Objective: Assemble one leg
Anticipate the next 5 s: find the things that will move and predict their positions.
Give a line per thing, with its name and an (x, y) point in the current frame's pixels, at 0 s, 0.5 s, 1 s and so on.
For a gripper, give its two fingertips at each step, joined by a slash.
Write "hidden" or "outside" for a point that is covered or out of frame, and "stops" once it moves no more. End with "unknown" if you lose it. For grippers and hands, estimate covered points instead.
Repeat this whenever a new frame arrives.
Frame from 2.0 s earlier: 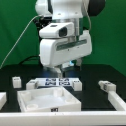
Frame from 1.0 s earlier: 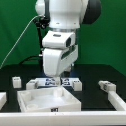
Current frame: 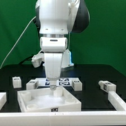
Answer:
white square tabletop: (48, 101) (48, 101) (48, 101) (48, 101) (48, 101) (46, 101) (48, 101) (67, 103) (73, 104) (84, 105) (90, 105)
gripper: (53, 89)/(53, 83) (51, 91)/(47, 85) (50, 91)/(46, 85) (45, 96)/(42, 88) (45, 96)/(42, 91) (44, 93)/(43, 93) (44, 93)/(44, 93) (66, 95)/(65, 94) (70, 96)/(70, 95) (84, 96)/(84, 95) (87, 96)/(87, 96)

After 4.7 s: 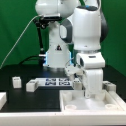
gripper: (87, 96)/(86, 96) (87, 96)/(87, 96) (89, 100)/(85, 93) (89, 100)/(85, 92) (95, 84)/(92, 79) (92, 85)/(94, 79) (95, 84)/(106, 80) (97, 83)/(111, 80) (100, 80)/(114, 77) (99, 83)/(113, 80) (103, 88)/(116, 85)

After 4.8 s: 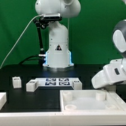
white table leg with tags: (108, 86) (108, 86) (109, 86) (108, 83) (106, 74) (106, 72) (108, 75) (108, 73) (108, 76) (109, 83) (113, 87)
gripper: (102, 86)/(116, 84) (103, 89)/(117, 86) (107, 88)/(113, 86) (107, 87)/(113, 86) (103, 75)/(109, 73) (105, 74)/(111, 73) (105, 74)/(112, 73) (104, 75)/(111, 74) (103, 72)/(110, 71) (106, 83)/(115, 81) (109, 85)/(117, 84)

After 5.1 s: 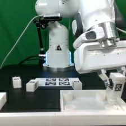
white table leg with tags: (115, 88) (115, 91) (114, 94) (115, 95) stops
gripper: (111, 85)/(119, 84) (112, 87)/(120, 86) (110, 92)/(118, 90) (105, 94)/(120, 92) (103, 95)/(122, 92) (105, 88)/(125, 85) (106, 89)/(125, 85) (105, 88)/(124, 83) (108, 88)/outside (108, 89)/outside (111, 89)/(121, 86)

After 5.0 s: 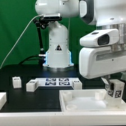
white table leg with tags: (115, 95) (114, 95) (113, 95) (112, 95) (113, 95) (114, 95) (114, 95) (114, 95) (114, 95) (112, 95) (111, 96)
gripper: (111, 89)/(121, 86) (110, 89)/(119, 87) (107, 90)/(118, 88) (107, 89)/(118, 90) (107, 89)/(117, 90) (104, 88)/outside (105, 91)/outside (107, 92)/(125, 89) (110, 92)/(120, 90) (107, 92)/(119, 91) (104, 92)/(114, 92)

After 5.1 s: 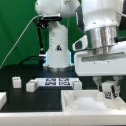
white table leg with tags: (110, 96) (113, 96) (113, 96) (113, 96) (113, 96) (112, 96) (112, 96) (111, 96) (112, 96) (114, 96) (114, 96)
gripper: (104, 92)/(114, 92) (103, 91)/(117, 92) (103, 90)/outside (107, 92)/outside (105, 93)/(122, 90) (109, 92)/(118, 91) (107, 92)/(118, 92) (105, 92)/(115, 93) (106, 91)/(113, 92) (101, 91)/(118, 93) (99, 91)/(123, 92)

